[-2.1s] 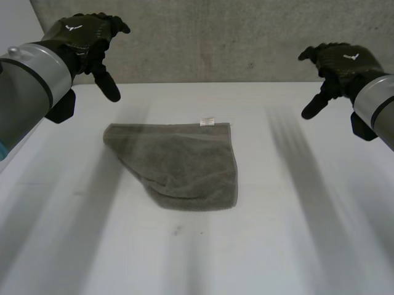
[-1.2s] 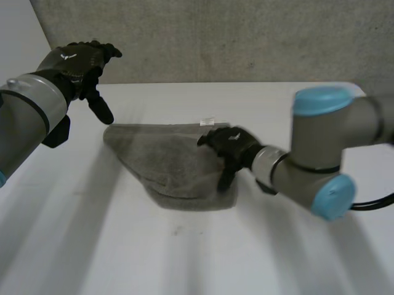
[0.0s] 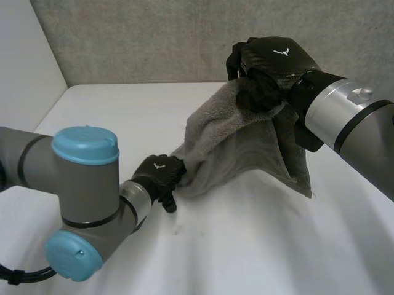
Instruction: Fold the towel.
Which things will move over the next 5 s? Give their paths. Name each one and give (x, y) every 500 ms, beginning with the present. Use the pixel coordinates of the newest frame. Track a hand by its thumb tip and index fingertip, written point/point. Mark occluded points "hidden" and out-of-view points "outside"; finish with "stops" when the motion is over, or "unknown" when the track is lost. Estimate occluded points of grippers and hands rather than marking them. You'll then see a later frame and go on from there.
gray towel: (237, 142) (214, 172) (202, 175) (199, 178) (199, 178) (203, 155) (196, 137) (172, 174) stops
left robot hand: (172, 210)/(184, 170) (143, 144)/(150, 135) (159, 126)/(171, 95) (140, 159)/(163, 104) (166, 220)/(171, 165) (153, 156)/(160, 135) (138, 106)/(148, 76) (143, 148)/(153, 111) (165, 206)/(172, 163) (167, 213)/(173, 179) (165, 220)/(173, 185)
right robot hand: (241, 101)/(233, 80) (244, 136)/(236, 120) (228, 152)/(222, 136) (276, 157)/(257, 106) (265, 181)/(240, 147) (279, 127)/(270, 115) (282, 102)/(270, 80) (243, 174)/(221, 135) (274, 179)/(254, 134) (273, 190)/(252, 146) (271, 192)/(251, 148)

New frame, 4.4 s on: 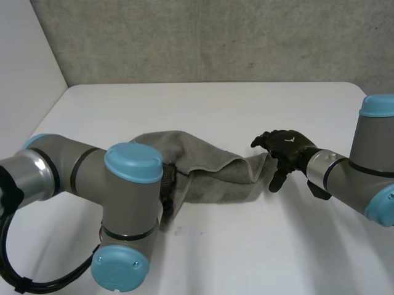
gray towel: (173, 174) (173, 175) (173, 176) (173, 176) (173, 176) (173, 175) (172, 170) (172, 163) (187, 158) (202, 153) (202, 155)
left robot hand: (167, 212)/(174, 178) (166, 218)/(173, 184) (164, 225)/(172, 189) (166, 211)/(174, 182) (170, 203)/(178, 170) (174, 193)/(182, 167) (161, 166)/(171, 142) (128, 141)/(141, 111) (123, 145)/(137, 122) (119, 149)/(133, 132) (118, 175)/(134, 156)
right robot hand: (273, 189)/(252, 146) (272, 191)/(251, 148) (270, 193)/(250, 150) (270, 195)/(250, 153) (270, 196)/(249, 154) (271, 196)/(250, 154) (264, 191)/(243, 149) (238, 197)/(218, 158) (250, 194)/(230, 165) (262, 192)/(241, 172) (263, 193)/(244, 175)

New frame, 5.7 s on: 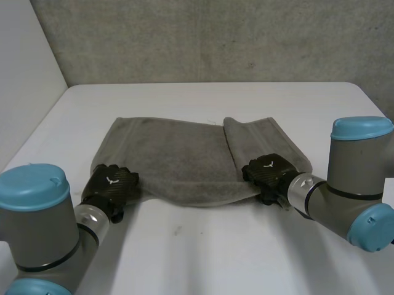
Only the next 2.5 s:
gray towel: (196, 160) (201, 165) (206, 169) (211, 173) (195, 89) (197, 106)
left robot hand: (118, 219)/(137, 195) (112, 216)/(131, 193) (107, 212)/(126, 191) (102, 208)/(120, 189) (97, 109)/(107, 91) (99, 129)/(108, 112)
right robot hand: (262, 197)/(246, 178) (272, 203)/(254, 184) (283, 208)/(262, 190) (293, 213)/(270, 196) (285, 113)/(264, 95) (281, 145)/(263, 124)

